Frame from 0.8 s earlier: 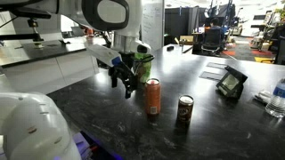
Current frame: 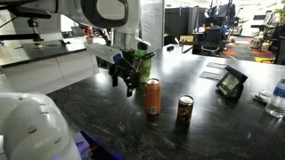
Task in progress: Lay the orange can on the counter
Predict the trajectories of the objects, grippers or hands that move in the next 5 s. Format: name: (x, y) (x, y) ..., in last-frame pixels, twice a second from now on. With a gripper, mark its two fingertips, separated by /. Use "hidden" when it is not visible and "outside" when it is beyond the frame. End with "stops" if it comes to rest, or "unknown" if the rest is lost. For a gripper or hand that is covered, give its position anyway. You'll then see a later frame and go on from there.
gripper: (130, 95)/(116, 87) (145, 73)/(126, 74) (165, 74)/(144, 77) (171, 73)/(151, 74) (161, 76)/(141, 75) (165, 80)/(145, 81) (168, 79)/(149, 80) (162, 83)/(143, 82) (161, 88)/(142, 86) (160, 92)/(144, 90) (160, 92)/(145, 91)

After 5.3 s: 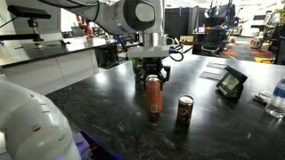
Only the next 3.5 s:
orange can: (154, 94) (161, 82) (166, 82) (160, 79) (158, 79) (157, 86) (154, 93) (154, 94)
gripper: (162, 90)/(147, 89) (168, 75)/(155, 78) (171, 79)/(159, 79) (166, 76)/(154, 77) (164, 77)/(152, 78) (162, 94)/(150, 92) (160, 99)/(149, 97) (164, 98)/(147, 98)

